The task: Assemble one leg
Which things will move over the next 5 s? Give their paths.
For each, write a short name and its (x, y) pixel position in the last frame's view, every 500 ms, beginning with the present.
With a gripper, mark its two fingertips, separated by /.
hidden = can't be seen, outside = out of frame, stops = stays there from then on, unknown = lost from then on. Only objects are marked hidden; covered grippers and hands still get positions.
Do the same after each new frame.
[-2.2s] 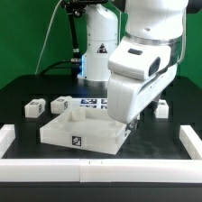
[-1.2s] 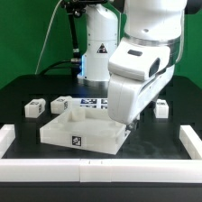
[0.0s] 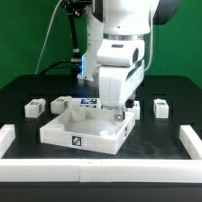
white square tabletop: (90, 128) (90, 128) (90, 128) (90, 128) (90, 128) (93, 130) (95, 131) (107, 136) (123, 139) (138, 143) (147, 145)
gripper: (120, 120)/(126, 108) (117, 117)/(120, 105) (112, 119)/(115, 109) (104, 122)/(109, 111) (106, 121)/(109, 115) (107, 118)/(107, 117) (107, 118)/(107, 117) (121, 124)/(121, 123) (122, 125)/(122, 124) (144, 130)/(144, 129) (148, 133)/(147, 131)

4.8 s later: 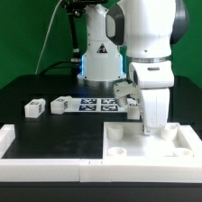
gripper: (148, 132)/(147, 131) (148, 135)/(146, 129) (149, 139)/(144, 126) (149, 132)/(146, 120) (146, 115)/(146, 106) (140, 115)/(152, 106) (140, 109)/(164, 105) (146, 107)/(173, 106) (150, 105)/(177, 103) (148, 102)/(175, 101) (149, 100)/(175, 99)

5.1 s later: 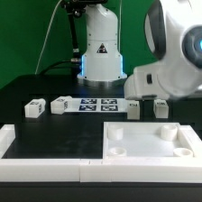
white table leg: (161, 108) (161, 108) (162, 108) (163, 107) (163, 101) (165, 90) (169, 90) (172, 92) (174, 96) (176, 101) (179, 106)
gripper: (149, 100)/(174, 99) (150, 106)/(174, 105) (152, 107)/(172, 107) (157, 107)/(168, 107) (157, 95)/(168, 95) (160, 91)/(172, 90) (163, 91)/(175, 90) (167, 93)/(180, 92) (165, 96)/(178, 94) (167, 98)/(180, 96) (165, 102)/(179, 99)

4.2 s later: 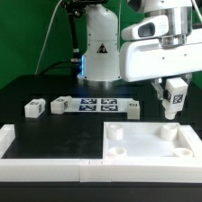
white table leg: (175, 98) (177, 103) (180, 108) (181, 112) (176, 117) (181, 122) (185, 126) (185, 129) (184, 132) (183, 134) (183, 134)
gripper: (166, 98)/(179, 96) (165, 98)/(178, 96) (168, 107)/(183, 104) (171, 112)/(186, 109) (167, 120)/(182, 118) (173, 125)/(188, 122) (176, 127)/(190, 125) (174, 135)/(189, 132) (174, 136)/(189, 133) (165, 137)/(198, 131) (164, 124)/(197, 119)

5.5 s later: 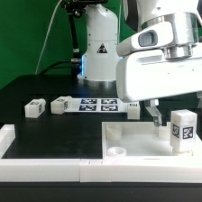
gripper: (167, 125)/(200, 118) (170, 122)/outside (173, 123)/(197, 117) (177, 121)/(193, 118) (174, 120)/(192, 121) (177, 119)/(191, 123) (170, 119)/outside (168, 126)/outside (170, 130)/(199, 122) (177, 128)/(192, 124) (173, 127)/(191, 126)

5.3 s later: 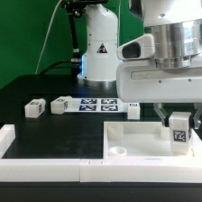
white table leg: (181, 136) (182, 136) (184, 136) (184, 136) (184, 136) (183, 137) (183, 137) (185, 138) stops
gripper: (173, 126)/(190, 127) (175, 125)/(189, 129) (171, 123)/(200, 130) (165, 127)/outside (164, 131)/(198, 126) (173, 129)/(190, 127) (174, 128)/(191, 131) (179, 127)/(189, 133) (175, 124)/(194, 135) (168, 124)/outside (168, 128)/outside

